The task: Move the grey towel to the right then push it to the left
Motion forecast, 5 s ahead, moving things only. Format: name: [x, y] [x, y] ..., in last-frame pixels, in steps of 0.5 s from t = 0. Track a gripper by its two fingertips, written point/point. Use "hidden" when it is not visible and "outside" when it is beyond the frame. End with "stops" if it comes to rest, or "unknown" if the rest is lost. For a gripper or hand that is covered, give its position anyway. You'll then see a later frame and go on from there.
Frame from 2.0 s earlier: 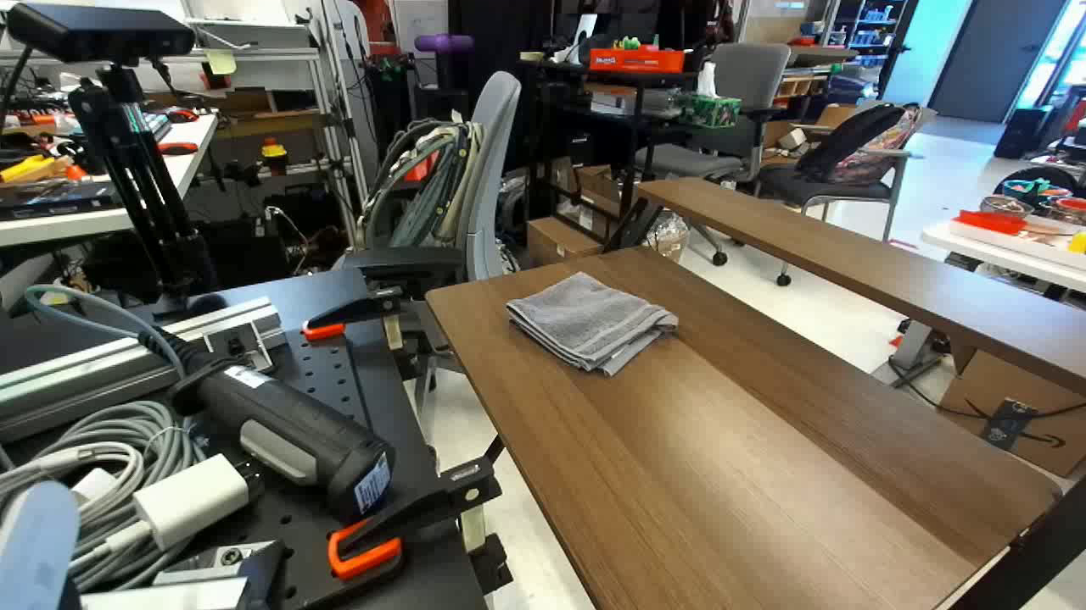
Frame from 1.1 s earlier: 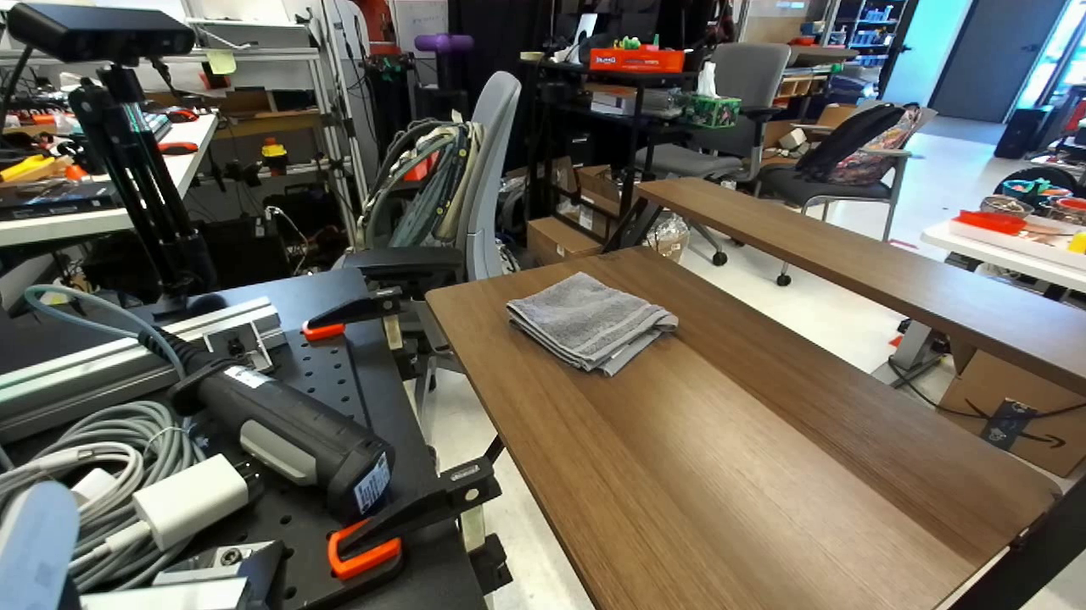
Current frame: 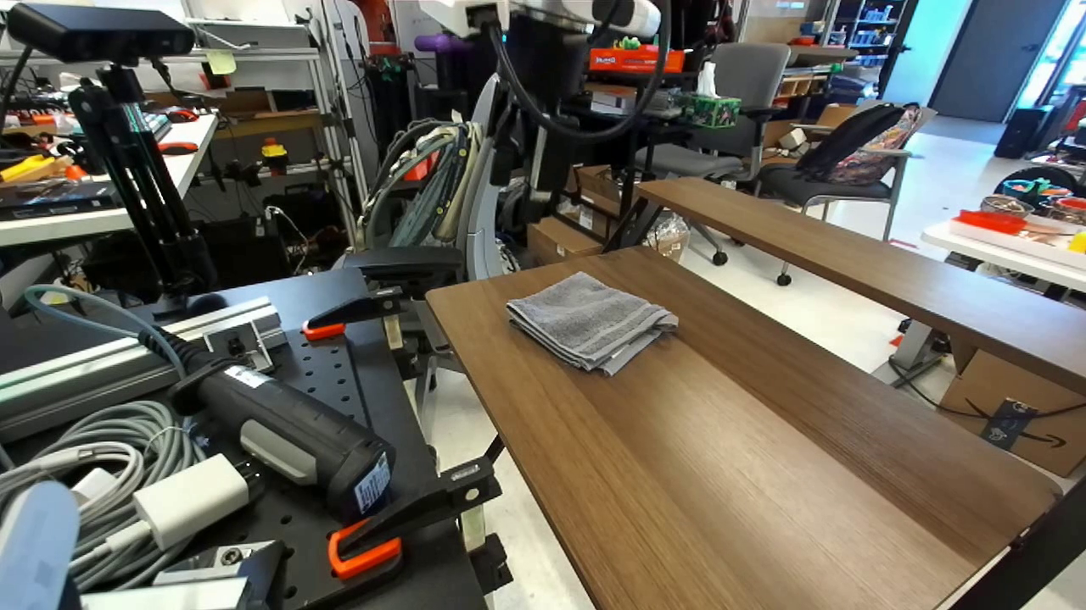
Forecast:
grey folded towel: [590, 322] [590, 322] [590, 322] [590, 322] [590, 322] [600, 327] [611, 332] [607, 330] [605, 329] [616, 333] [645, 344]
gripper: [529, 221]/[501, 187] [562, 284]/[533, 249] [597, 293]/[572, 259] [614, 303]/[589, 270] [636, 333]/[611, 299] [660, 349]/[634, 313] [675, 361]/[648, 323] [645, 343]/[620, 308] [632, 339]/[606, 306] [641, 347]/[615, 312] [676, 360]/[649, 323]

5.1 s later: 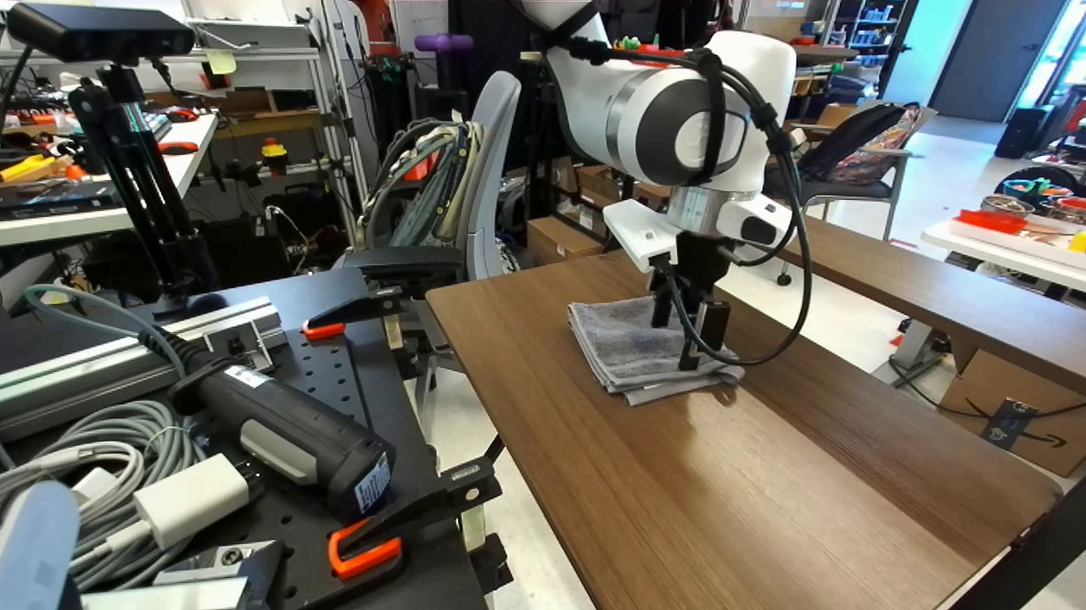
grey folded towel: [653, 347] [683, 363] [700, 375] [716, 386] [719, 388] [719, 388] [719, 387] [717, 384] [713, 383] [693, 372] [667, 355]
gripper: [686, 367]/[659, 329] [717, 387]/[688, 346] [749, 410]/[718, 364] [763, 421]/[732, 371] [762, 389]/[730, 341] [739, 380]/[708, 333] [734, 407]/[704, 359] [732, 409]/[702, 365] [729, 401]/[695, 364] [709, 390]/[671, 362] [672, 361]/[637, 338]

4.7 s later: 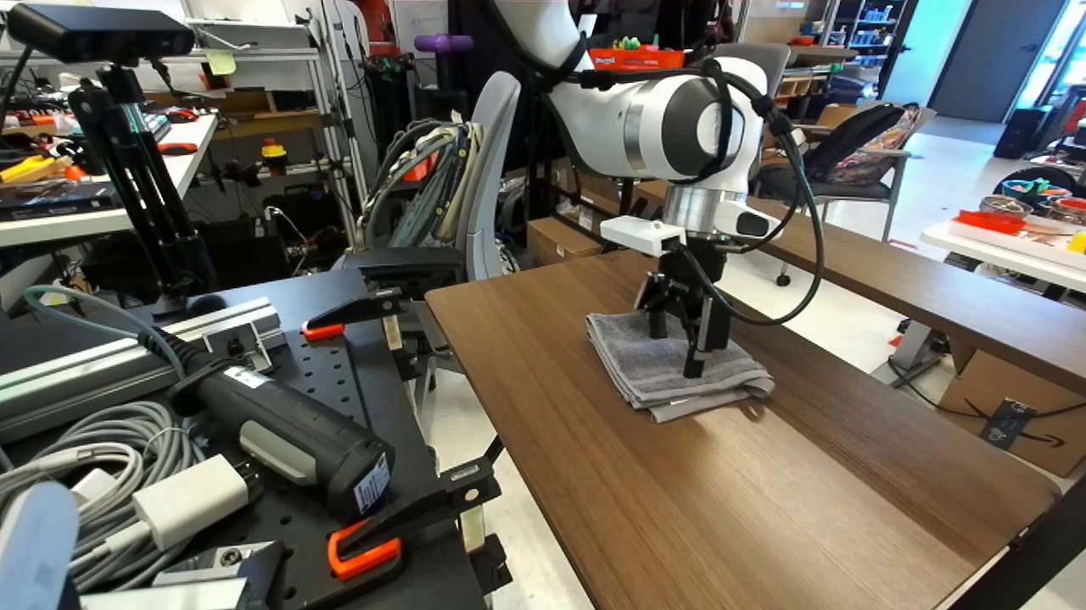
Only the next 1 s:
grey folded towel: [679, 363] [657, 348] [635, 333]
gripper: [693, 375]/[655, 350] [658, 351]/[624, 329] [643, 338]/[611, 319]

